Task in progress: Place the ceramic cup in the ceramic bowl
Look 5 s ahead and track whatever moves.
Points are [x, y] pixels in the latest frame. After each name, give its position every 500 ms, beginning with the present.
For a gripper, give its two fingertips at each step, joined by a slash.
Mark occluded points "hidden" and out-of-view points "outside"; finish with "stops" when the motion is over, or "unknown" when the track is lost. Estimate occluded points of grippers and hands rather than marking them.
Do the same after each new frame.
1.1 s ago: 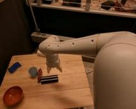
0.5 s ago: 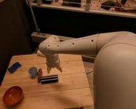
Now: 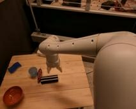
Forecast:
blue-grey ceramic cup: [33, 72] [33, 72] [33, 72] [33, 72] [33, 72] [33, 72] [33, 72] [33, 72] [33, 72] [33, 72] [29, 73]
robot's right gripper: [48, 71]/[62, 70] [48, 71]/[62, 70] [47, 70]/[60, 69] [43, 68]/[56, 66] [38, 68]/[50, 65] [33, 68]/[45, 65] [31, 69]/[43, 65] [31, 70]/[42, 66] [32, 71]/[41, 68] [37, 70]/[38, 70] [33, 70]/[34, 70]

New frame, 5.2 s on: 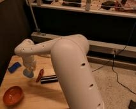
blue-grey ceramic cup: [28, 73] [26, 77] [20, 85] [13, 91] [8, 92] [11, 95] [12, 96] [12, 96] [12, 95] [13, 93] [14, 91]
red-brown ceramic bowl: [13, 96] [13, 96] [13, 96] [13, 96] [13, 96] [13, 96] [13, 96] [13, 96] [13, 96] [14, 93] [15, 91]
robot's right gripper: [32, 70]/[33, 70] [31, 72]/[31, 72] [22, 81]/[23, 80] [13, 87]/[14, 86] [9, 86]/[10, 85] [13, 90]/[13, 89] [13, 90]/[13, 89] [11, 94]/[15, 87] [8, 98]/[18, 83] [8, 96]/[18, 81] [4, 93]/[16, 78]

